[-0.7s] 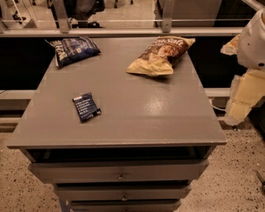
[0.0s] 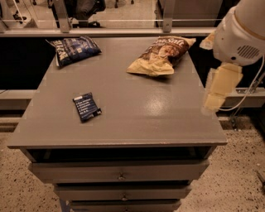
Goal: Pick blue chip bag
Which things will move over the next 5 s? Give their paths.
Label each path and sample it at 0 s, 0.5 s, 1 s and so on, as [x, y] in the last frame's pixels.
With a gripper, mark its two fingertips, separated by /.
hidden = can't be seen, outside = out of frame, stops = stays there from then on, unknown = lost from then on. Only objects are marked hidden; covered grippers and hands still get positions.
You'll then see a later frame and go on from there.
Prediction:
robot gripper: [208, 112]/[202, 46] [172, 100]/[170, 38] [136, 88]/[137, 31] [113, 83]/[117, 32] [90, 75]/[98, 32] [71, 69]/[82, 33] [60, 67]/[73, 35] [60, 66]/[72, 37] [63, 64]/[71, 41] [66, 60]/[71, 45] [71, 52]/[73, 43]

